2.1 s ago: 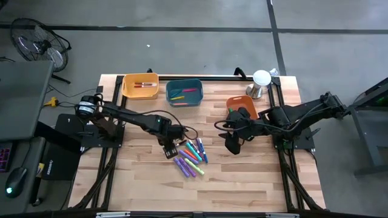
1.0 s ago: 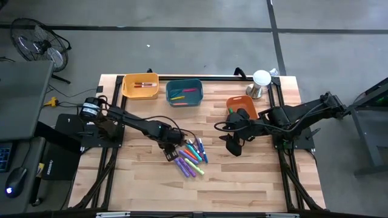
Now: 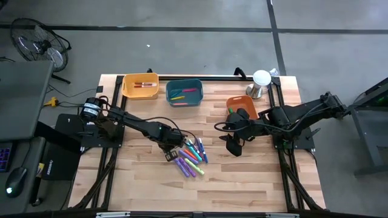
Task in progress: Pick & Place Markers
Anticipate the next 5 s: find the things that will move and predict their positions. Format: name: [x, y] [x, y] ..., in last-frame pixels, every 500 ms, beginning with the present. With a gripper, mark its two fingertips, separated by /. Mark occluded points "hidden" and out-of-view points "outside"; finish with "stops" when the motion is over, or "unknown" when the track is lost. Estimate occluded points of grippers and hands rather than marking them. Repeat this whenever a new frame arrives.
white marker with black cap: [179, 144] [172, 142] [165, 141] [160, 139] [158, 137] [156, 132] [153, 125] [150, 117] [152, 119] [154, 122] [155, 122]
robot's left gripper: [170, 145]/[170, 146] [170, 145]/[170, 146] [167, 142]/[167, 143] [155, 130]/[155, 130] [156, 131]/[156, 131] [153, 125]/[158, 133] [151, 115]/[156, 122] [147, 118]/[153, 124] [150, 123]/[154, 128] [152, 126]/[155, 129] [153, 127]/[155, 130]

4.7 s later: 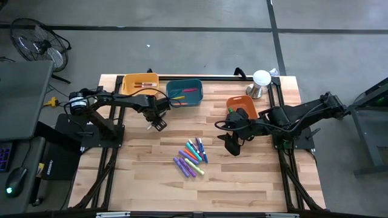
white marker with black cap: [155, 122] [155, 123] [155, 123] [155, 124] [154, 123] [151, 114] [146, 98] [143, 87] stops
robot's left gripper: [152, 126]/[155, 130] [154, 128]/[154, 129] [153, 128]/[154, 129] [155, 127]/[155, 128] [152, 129]/[153, 129] [152, 116]/[152, 117] [147, 98]/[148, 99] [143, 86]/[143, 87] [140, 83]/[140, 84] [145, 84]/[145, 85] [144, 85]/[144, 88]

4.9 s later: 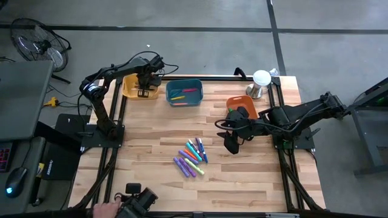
robot's left gripper: [144, 85]/[144, 88] [141, 84]/[141, 87] [149, 80]/[150, 82] [156, 92]/[157, 94] [156, 121]/[156, 124] [168, 148]/[167, 151] [177, 163]/[175, 165] [179, 159]/[173, 165] [179, 157]/[173, 163] [177, 161]/[173, 165] [173, 162]/[172, 165]

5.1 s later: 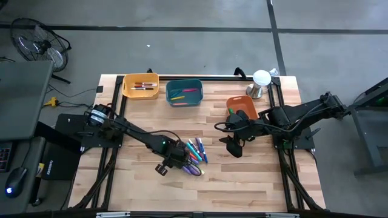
lavender marker: [183, 167] [185, 160] [191, 155] [210, 152] [228, 146] [232, 145] [236, 143] [239, 141] [239, 141] [240, 140] [240, 137]
blue and white pen: [203, 151] [210, 148] [222, 139] [230, 132] stops
purple marker: [189, 167] [191, 160] stops
pale yellow-green marker: [194, 167] [198, 159] stops
turquoise marker: [194, 151] [198, 148] [201, 144] [201, 144] hidden [201, 144] stops
light blue and white pen: [195, 149] [199, 146] [201, 142] [202, 142] hidden hidden hidden [202, 142] stops
dark purple pen: [199, 148] [202, 146] [203, 142] [204, 141] hidden hidden hidden [204, 141] stops
robot's left gripper: [173, 161]/[172, 163] [175, 156]/[174, 158] [173, 153]/[172, 155] [199, 147]/[198, 150] [219, 144]/[218, 147] [221, 144]/[221, 147] [227, 143]/[226, 146] [231, 141]/[230, 145] [230, 141]/[229, 145] [229, 138]/[228, 145] [208, 128]/[208, 139]
robot's right gripper: [220, 141]/[222, 132] [221, 140]/[224, 132] [228, 144]/[231, 135] [223, 161]/[226, 153] [221, 152]/[224, 144] [223, 144]/[227, 136] [224, 144]/[228, 135] [228, 141]/[232, 132] [230, 139]/[232, 132] [230, 137]/[231, 135] [231, 132]/[232, 130]

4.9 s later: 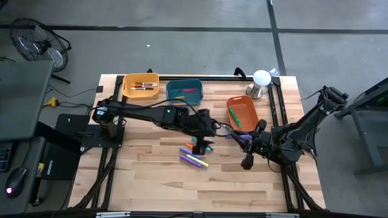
lavender marker: [240, 137] hidden hidden [242, 113] [241, 116] [243, 115] stops
robot's left gripper: [215, 130]/[214, 142] [198, 123]/[198, 131] [195, 123]/[195, 128] [190, 117]/[189, 122] [187, 116]/[186, 121] stops
robot's right gripper: [231, 134]/[232, 132] [227, 118]/[228, 116] [233, 107]/[234, 106] [238, 111]/[240, 111] [236, 115]/[238, 114] [236, 115]/[240, 114] [234, 112]/[239, 111] [226, 108]/[230, 106] [212, 117]/[215, 114] [218, 136]/[221, 133] [234, 147]/[238, 144]

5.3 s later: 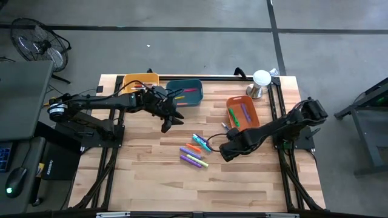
blue and white pen: [230, 132] [230, 132] [230, 132] [230, 132] [229, 133] [229, 133] [228, 133] [228, 133] [228, 133] [228, 131] [225, 121]
robot's right gripper: [234, 149]/[238, 146] [233, 145]/[239, 141] [232, 144]/[239, 140] [231, 143]/[238, 139] [230, 141]/[235, 138] [231, 142]/[234, 140] [231, 142]/[232, 142] [231, 143]/[232, 142] [232, 142]/[232, 142] [232, 141]/[233, 140] [230, 134]/[231, 133]

